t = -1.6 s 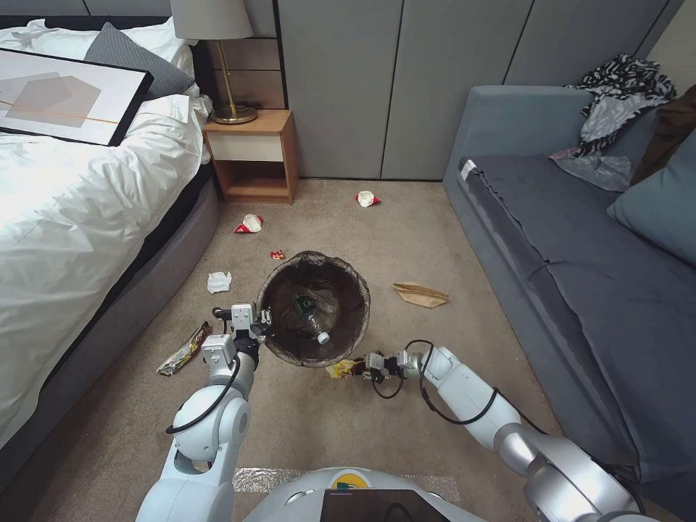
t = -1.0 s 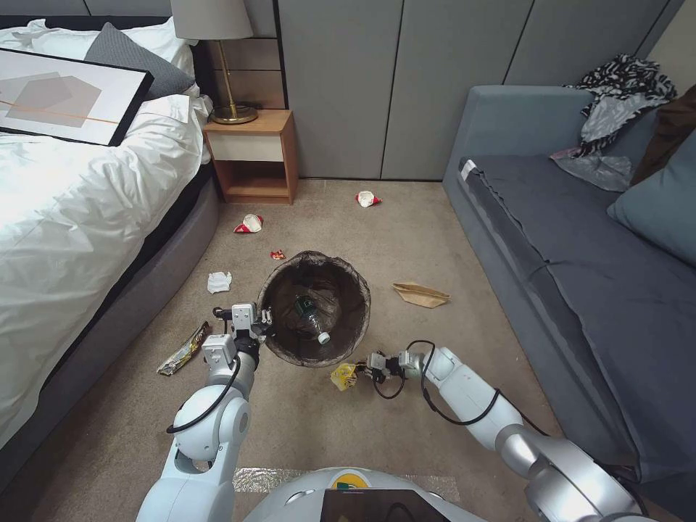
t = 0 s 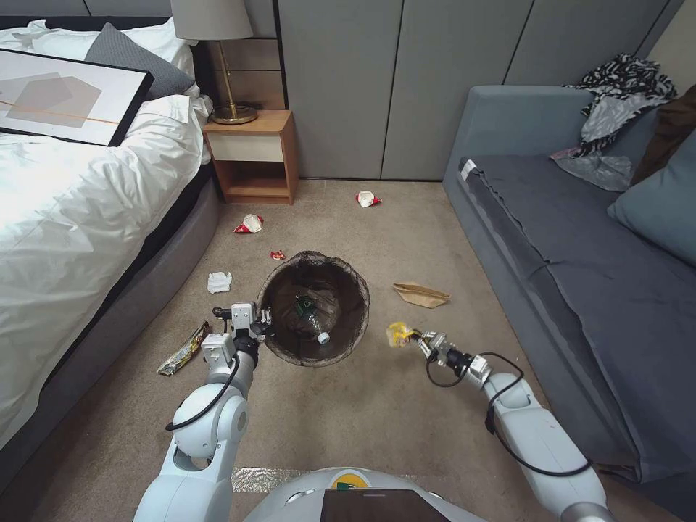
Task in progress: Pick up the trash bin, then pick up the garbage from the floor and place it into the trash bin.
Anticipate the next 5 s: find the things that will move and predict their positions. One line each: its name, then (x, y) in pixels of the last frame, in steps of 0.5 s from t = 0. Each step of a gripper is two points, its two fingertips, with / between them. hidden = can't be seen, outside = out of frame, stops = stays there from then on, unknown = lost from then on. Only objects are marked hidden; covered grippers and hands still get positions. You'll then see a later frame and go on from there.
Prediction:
trash bin with dark liner: (314, 309) (318, 313) (322, 318) (325, 321) (327, 320) (329, 322) (329, 324) (329, 324) (327, 325) (323, 324) (321, 324)
yellow snack wrapper: (401, 334) (367, 323) (332, 311) (310, 305) (309, 306) (317, 295) (330, 301) (327, 329) (320, 329) (314, 326) (311, 325)
clear plastic bottle: (312, 319) (316, 323) (320, 328) (323, 331) (325, 331) (327, 334) (328, 337) (328, 337) (326, 337) (321, 335) (317, 334)
robot's left gripper: (270, 296)/(271, 296) (276, 302)/(276, 302) (280, 305)/(280, 305) (283, 305)/(283, 305) (284, 304)/(285, 304) (286, 307)/(286, 307) (286, 309)/(286, 309) (286, 309)/(287, 309) (286, 309)/(286, 309) (281, 308)/(281, 308) (278, 309)/(278, 309)
robot's right gripper: (405, 327)/(405, 328) (414, 268)/(414, 268) (342, 265)/(342, 266) (314, 289)/(314, 290) (311, 291)/(311, 291) (318, 288)/(313, 296) (328, 279)/(307, 308) (334, 275)/(306, 315) (368, 243)/(329, 272) (484, 251)/(432, 256) (488, 296)/(439, 295)

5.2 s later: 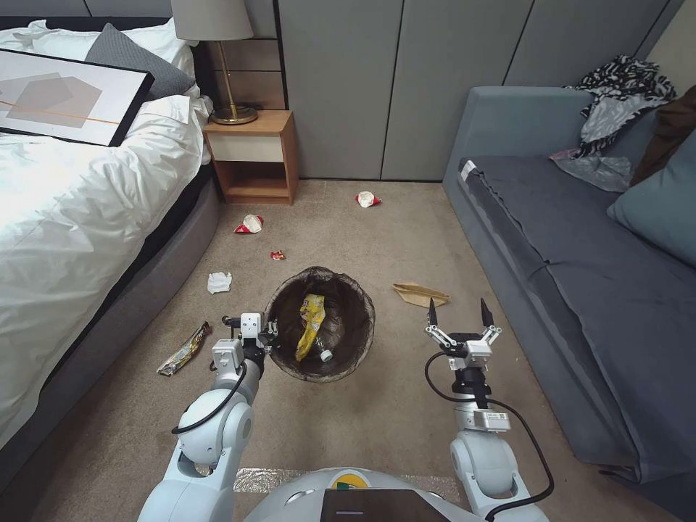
brown paper bag: (421, 295) (424, 306) (427, 317) (430, 328) (435, 347) (440, 366) (444, 382) stops
crushed red and white paper cup: (368, 199) (368, 204) (368, 210) (369, 215) (370, 223) (371, 231) (372, 237) stops
robot's right gripper: (480, 299)/(433, 299) (478, 294)/(431, 295) (478, 291)/(431, 292) (477, 290)/(429, 293) (475, 290)/(428, 293) (475, 283)/(425, 290) (478, 269)/(432, 286) (446, 301)/(420, 333) (451, 349)/(437, 383) (459, 345)/(446, 376) (455, 345)/(442, 375)

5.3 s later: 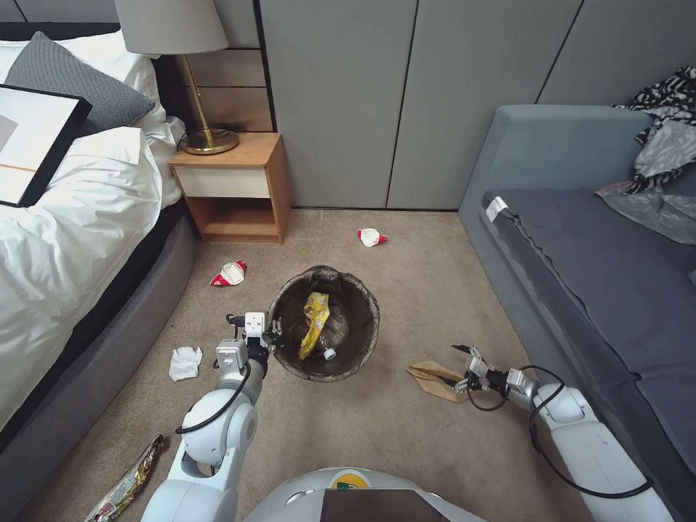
brown paper bag: (444, 382) (444, 382) (444, 382) (444, 382) (443, 382) (442, 382) (448, 380) (452, 380) (448, 364) (430, 329) (390, 308)
robot's right gripper: (453, 347)/(440, 377) (445, 352)/(432, 381) (439, 356)/(426, 385) (434, 363)/(420, 391) (432, 372)/(420, 396) (429, 378)/(422, 392) (435, 382)/(433, 385) (439, 382)/(439, 382) (435, 364)/(435, 364) (418, 332)/(418, 332) (410, 315)/(409, 315)

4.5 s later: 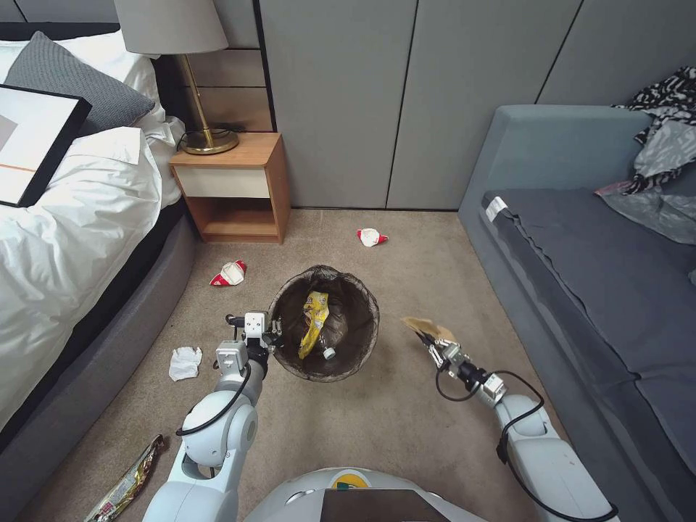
trash bin with dark liner: (324, 323) (327, 326) (330, 330) (332, 331) (334, 332) (336, 333) (335, 334) (329, 341) (325, 340) stops
yellow snack wrapper: (314, 323) (318, 325) (321, 328) (324, 331) (326, 334) (325, 335) (324, 335) (320, 344) (315, 342) stops
brown paper bag: (430, 329) (390, 308) (350, 286) (338, 298) (331, 319) (322, 344) (321, 344) (318, 352) (313, 351) stops
crushed red and white paper cup: (372, 237) (372, 237) (372, 237) (372, 237) (372, 237) (372, 237) (372, 237) (372, 237) (372, 237) (373, 241) (374, 251)
clear plastic bottle: (321, 332) (324, 334) (328, 337) (330, 339) (331, 341) hidden hidden hidden hidden hidden hidden
robot's left gripper: (281, 307)/(281, 307) (282, 308)/(282, 308) (285, 310)/(286, 310) (292, 313)/(292, 313) (293, 312)/(293, 312) (293, 317)/(293, 317) (291, 317)/(292, 317) (290, 323)/(290, 323) (282, 324)/(282, 324) stops
robot's right gripper: (418, 332)/(418, 332) (410, 315)/(409, 315) (371, 271)/(371, 271) (324, 298)/(323, 298) (319, 306)/(315, 311) (330, 299)/(310, 326) (338, 295)/(309, 335) (375, 262)/(336, 290) (475, 284)/(424, 289) (465, 292)/(417, 296) (464, 288)/(417, 292)

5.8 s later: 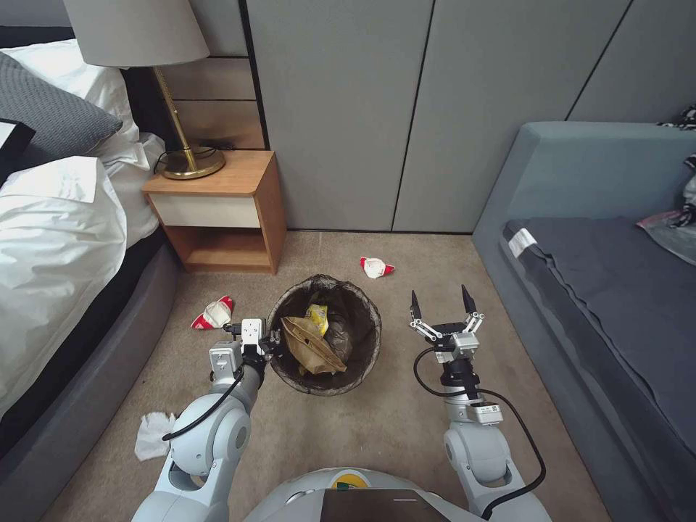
crushed red and white paper cup: (376, 268) (380, 293) (384, 312) (386, 321) stops
robot's right gripper: (462, 287)/(415, 292) (459, 287)/(412, 293) (453, 284)/(405, 294) (450, 283)/(402, 295) (427, 279)/(388, 303) (415, 291)/(396, 325) (401, 304)/(390, 337) (389, 301)/(381, 332) (379, 302)/(370, 332) (381, 307)/(372, 335) (396, 306)/(385, 333)

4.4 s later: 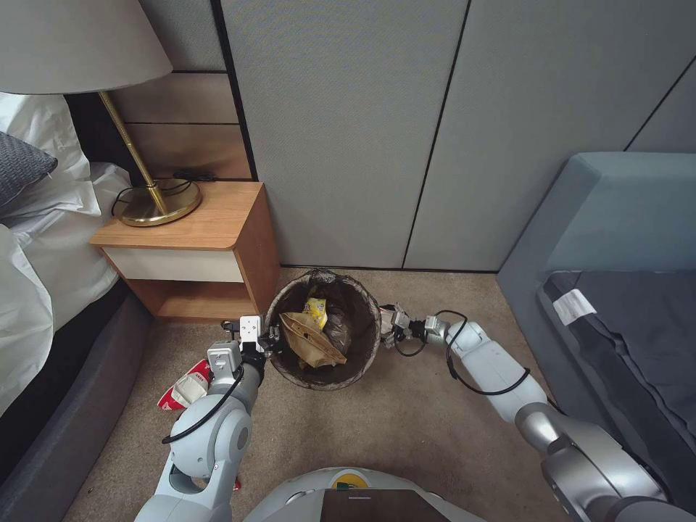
crushed red and white paper cup: (386, 321) (386, 321) (386, 320) (386, 319) (387, 317) (388, 314) (388, 312) (390, 309) (393, 298) (398, 274) (374, 239)
robot's right gripper: (379, 306)/(370, 335) (392, 307)/(381, 334) (402, 306)/(389, 331) (395, 305)/(380, 329) (395, 310)/(379, 333) (398, 317)/(388, 329) (394, 321)/(394, 322) (394, 319)/(394, 319) (396, 307)/(396, 307) (406, 284)/(406, 284) (385, 260)/(384, 260)

